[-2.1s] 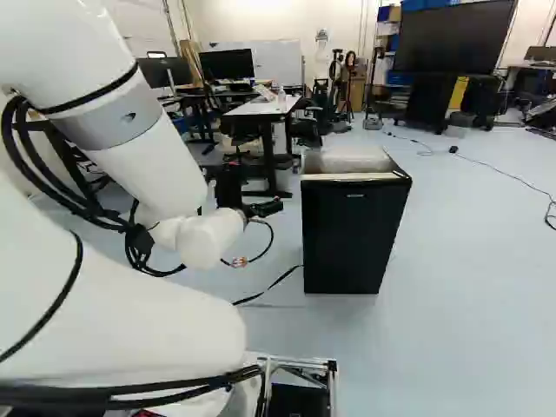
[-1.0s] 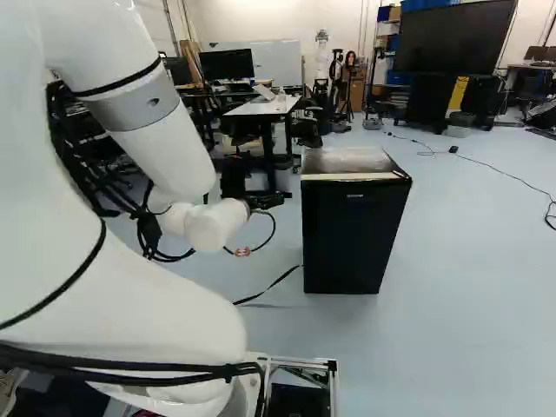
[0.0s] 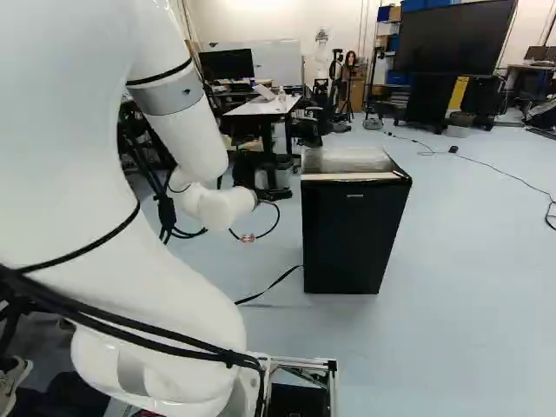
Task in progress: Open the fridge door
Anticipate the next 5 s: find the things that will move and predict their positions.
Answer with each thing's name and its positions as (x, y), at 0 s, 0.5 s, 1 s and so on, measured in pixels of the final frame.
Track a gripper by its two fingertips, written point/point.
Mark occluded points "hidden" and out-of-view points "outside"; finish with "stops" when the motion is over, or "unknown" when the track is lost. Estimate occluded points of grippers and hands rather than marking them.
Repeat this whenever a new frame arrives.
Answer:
black mini fridge door: (351, 234) (351, 234) (351, 234) (351, 234) (351, 234) (351, 234) (352, 235) (353, 238) (356, 246) (358, 252) (362, 256)
robot's right gripper: (253, 187)/(287, 190) (261, 191)/(293, 196) (268, 195)/(298, 202) (275, 196)/(303, 204) (281, 193)/(308, 204) (293, 192)/(318, 206) (303, 192)/(327, 208) (308, 200)/(329, 219) (310, 219)/(327, 246) (312, 230)/(326, 260) (323, 234)/(332, 267)

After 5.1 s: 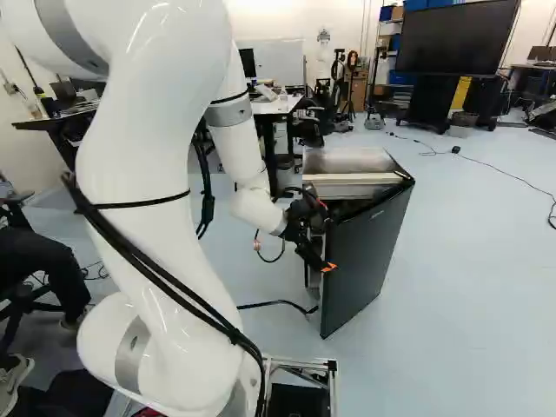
black mini fridge door: (362, 256) (373, 262) (383, 267) (393, 272) stops
robot's right gripper: (326, 235)/(335, 269) (347, 246)/(349, 284) (369, 261)/(363, 303) (383, 277)/(372, 322) (389, 282)/(377, 330) (401, 277)/(393, 328) (407, 272)/(404, 327) (389, 273)/(391, 330) (373, 250)/(383, 300) (378, 237)/(386, 282) (393, 233)/(398, 276)

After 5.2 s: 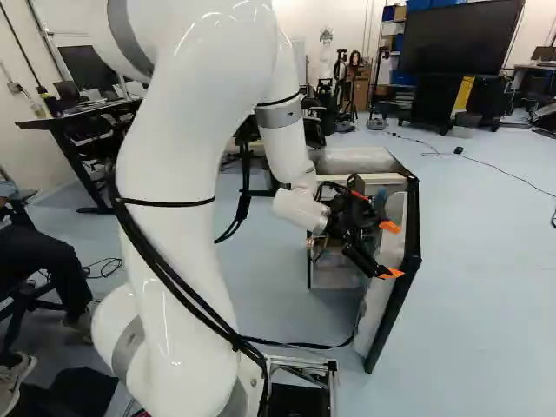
black mini fridge door: (393, 273) (400, 275) (414, 278) stops
robot's right gripper: (399, 234)/(403, 277) (411, 236)/(411, 278) (421, 244)/(414, 284) (418, 247)/(411, 287) (402, 247)/(402, 289) (385, 245)/(392, 287) (367, 241)/(382, 282) (365, 240)/(380, 281) (358, 234)/(376, 272) (343, 223)/(366, 256) (320, 209)/(349, 235)

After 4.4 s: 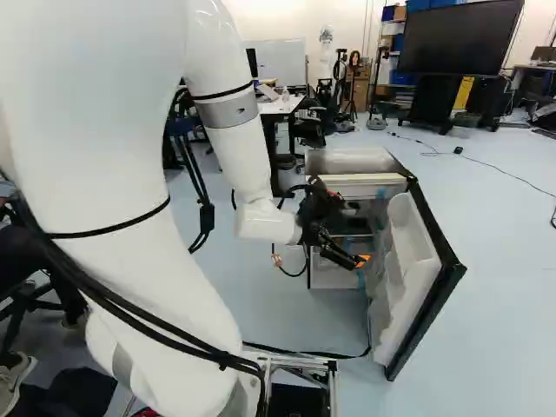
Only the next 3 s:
robot's right gripper: (347, 225)/(369, 259) (325, 212)/(353, 239) (295, 201)/(328, 219) (269, 197)/(305, 207) (250, 198)/(288, 202) (241, 199)/(279, 200) (239, 199)/(277, 200)

